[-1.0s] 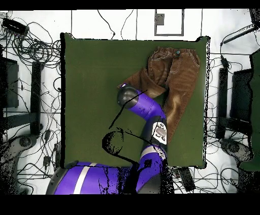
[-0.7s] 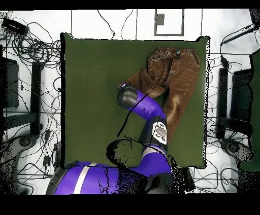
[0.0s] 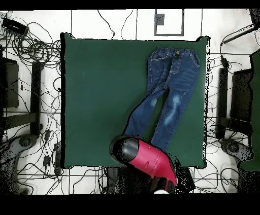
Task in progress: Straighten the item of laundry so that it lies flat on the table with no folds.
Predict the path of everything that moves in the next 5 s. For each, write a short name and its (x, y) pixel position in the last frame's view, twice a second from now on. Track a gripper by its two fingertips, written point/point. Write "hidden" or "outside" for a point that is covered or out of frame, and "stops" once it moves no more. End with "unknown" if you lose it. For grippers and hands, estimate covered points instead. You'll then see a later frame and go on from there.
blue denim jeans: (163, 96) (163, 96) (163, 95) (162, 95) (161, 96) (159, 96) (158, 97) (157, 97) (158, 98) (158, 99) (159, 99)
gripper: (135, 145)/(135, 145) (137, 136)/(137, 136) (137, 128)/(137, 128) (137, 130)/(137, 130) (124, 135)/(124, 135) (113, 140)/(113, 140) (112, 142)/(112, 142) (112, 144)/(112, 144) (114, 144)/(114, 144) (119, 149)/(119, 149) (123, 153)/(123, 153)

